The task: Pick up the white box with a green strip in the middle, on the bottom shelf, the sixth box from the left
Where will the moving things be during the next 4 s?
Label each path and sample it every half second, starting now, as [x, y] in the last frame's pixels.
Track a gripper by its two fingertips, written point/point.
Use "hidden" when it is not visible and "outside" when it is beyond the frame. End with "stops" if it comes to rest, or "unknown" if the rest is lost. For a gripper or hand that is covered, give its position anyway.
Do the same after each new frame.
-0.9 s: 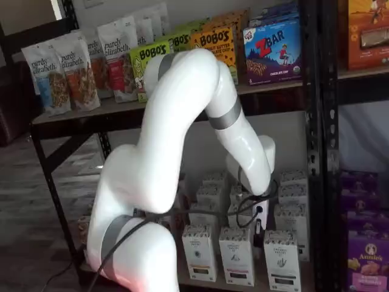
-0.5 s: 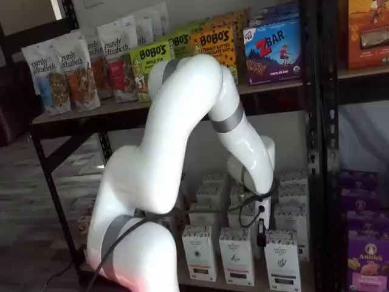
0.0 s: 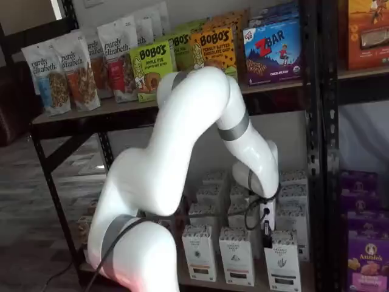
white box with green strip: [283, 261] [283, 261] [283, 261] [283, 261] [283, 261] [283, 261] [278, 263] [271, 266] [264, 268]
gripper: [268, 241]/[269, 220] [275, 241]/[276, 220] [279, 243]/[279, 223] [279, 248]/[279, 228] [280, 249]/[280, 230] [281, 247]/[281, 231] [280, 247]/[280, 234] [276, 251]/[276, 237] [262, 257]/[262, 242]

